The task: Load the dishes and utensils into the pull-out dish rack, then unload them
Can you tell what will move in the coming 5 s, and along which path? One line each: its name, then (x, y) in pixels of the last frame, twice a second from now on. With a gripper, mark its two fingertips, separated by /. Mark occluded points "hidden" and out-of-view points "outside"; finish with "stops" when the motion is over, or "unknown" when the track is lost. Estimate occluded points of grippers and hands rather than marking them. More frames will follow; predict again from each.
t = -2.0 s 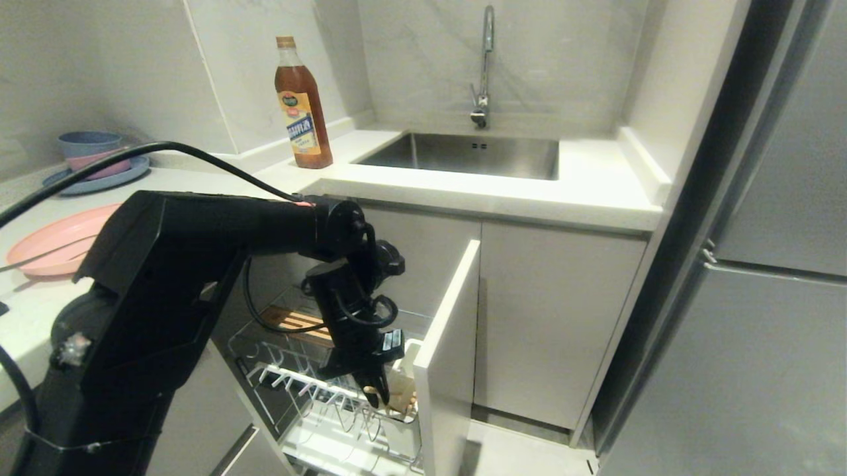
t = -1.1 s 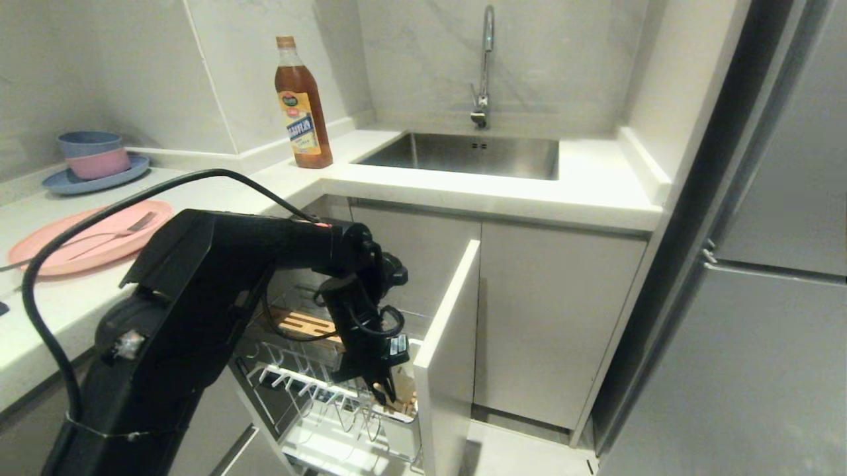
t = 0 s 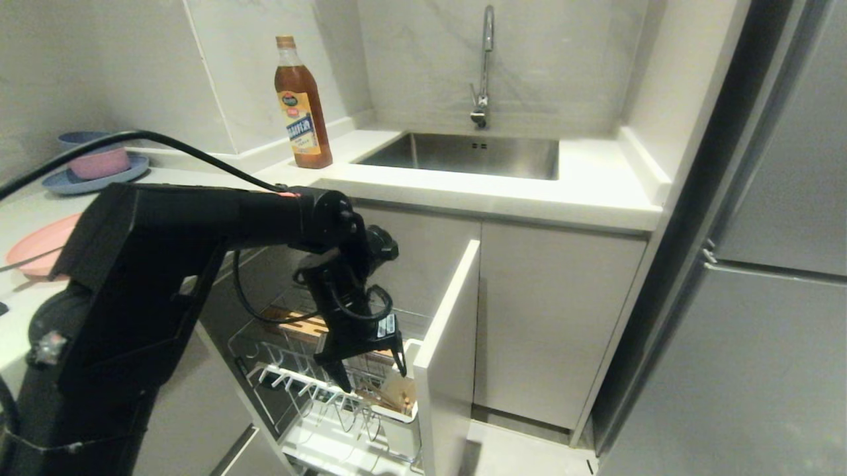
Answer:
metal fork: (78, 242) (78, 242) (78, 242) (78, 242) (78, 242) (78, 242) (78, 242) (78, 242) (78, 242) (69, 240) (34, 224)
robot's left gripper: (348, 390)/(400, 374) (306, 365)/(371, 346) (257, 325)/(259, 325) (20, 271)/(23, 271) outside outside outside outside stops

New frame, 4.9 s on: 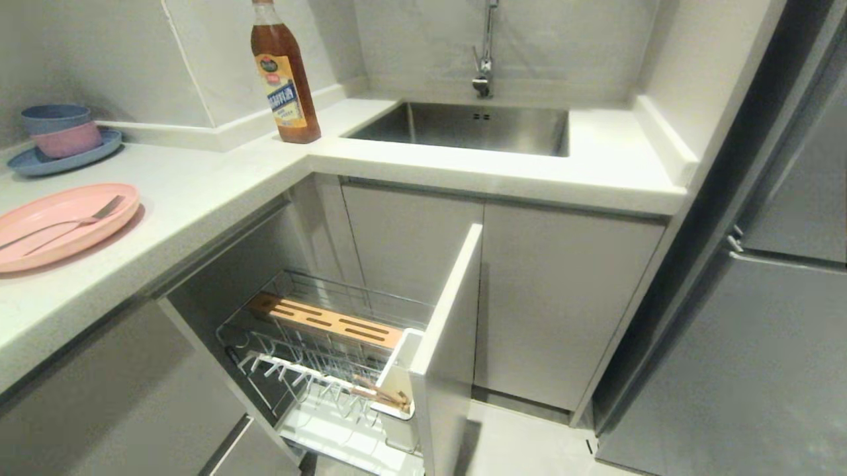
metal fork: (42, 229) (9, 212) hidden hidden hidden hidden hidden hidden hidden hidden hidden

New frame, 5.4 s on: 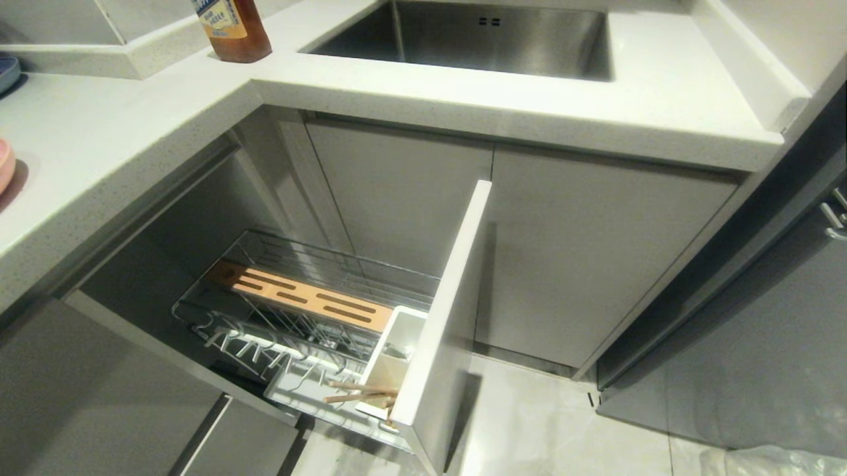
white bowl: hidden hidden hidden hidden hidden (125, 106) (228, 162) (307, 213) (333, 245) (340, 256) (345, 263)
robot's left gripper: outside outside outside outside outside (118, 53)/(117, 51) (256, 142)/(257, 140) (306, 180)/(307, 179) (327, 219)/(328, 218) (335, 229)/(335, 228) (338, 242)/(338, 241)

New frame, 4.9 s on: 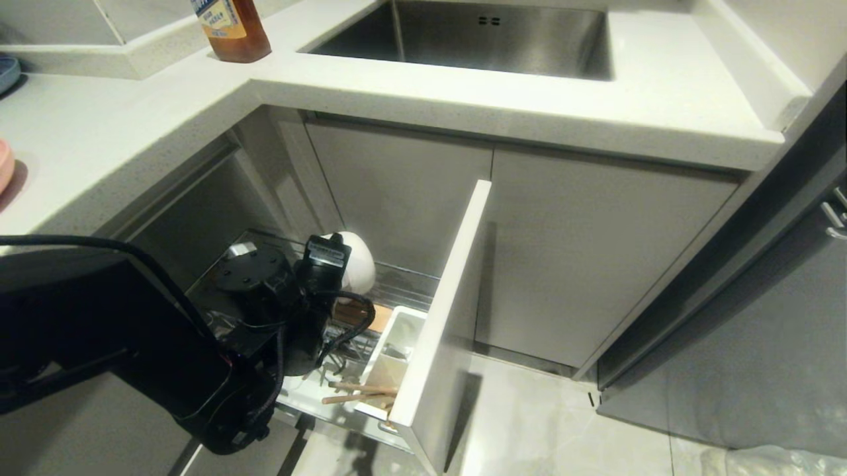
robot's left gripper: (337, 241)/(337, 240) (343, 238)/(343, 237) (342, 233)/(342, 232) (340, 233)/(341, 232) (341, 244)/(341, 243) (338, 247)/(340, 237) (320, 243)/(325, 205) (288, 240)/(292, 214) (246, 195)/(247, 194) outside outside

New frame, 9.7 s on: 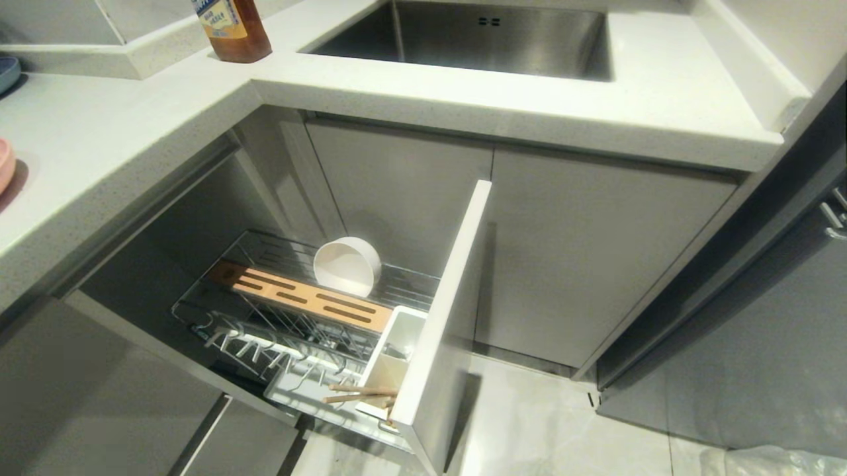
metal fork: hidden hidden hidden hidden hidden hidden hidden (3, 7) (56, 118) (126, 304) (169, 341)
robot's left gripper: outside outside outside outside outside outside outside outside (21, 148)/(21, 146) (96, 330)/(96, 329) (194, 342)/(195, 341)

